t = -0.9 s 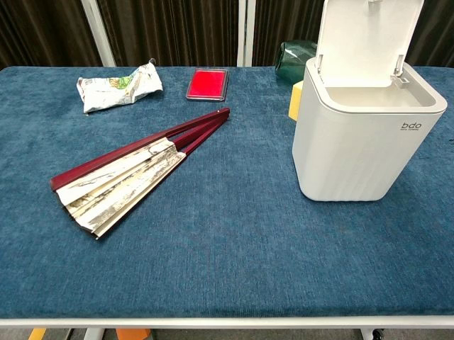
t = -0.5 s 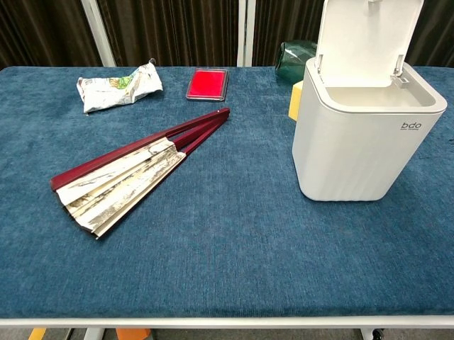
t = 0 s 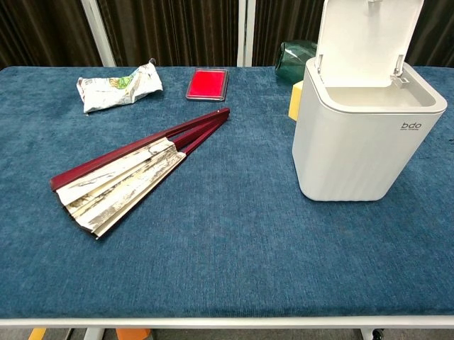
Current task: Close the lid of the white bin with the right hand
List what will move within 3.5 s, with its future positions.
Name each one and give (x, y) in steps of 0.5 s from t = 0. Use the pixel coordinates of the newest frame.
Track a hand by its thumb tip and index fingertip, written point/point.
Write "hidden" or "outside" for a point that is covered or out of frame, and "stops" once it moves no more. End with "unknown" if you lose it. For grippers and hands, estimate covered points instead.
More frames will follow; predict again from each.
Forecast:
white bin lid: (366, 40) (366, 40) (366, 40) (367, 40) (376, 56) (374, 78) (370, 81) (371, 83)
black robot hand: outside outside outside (393, 33)/(365, 11) (421, 84)/(364, 40) (422, 125)/(362, 74) (414, 137)/(359, 85) (453, 48)/(403, 13)

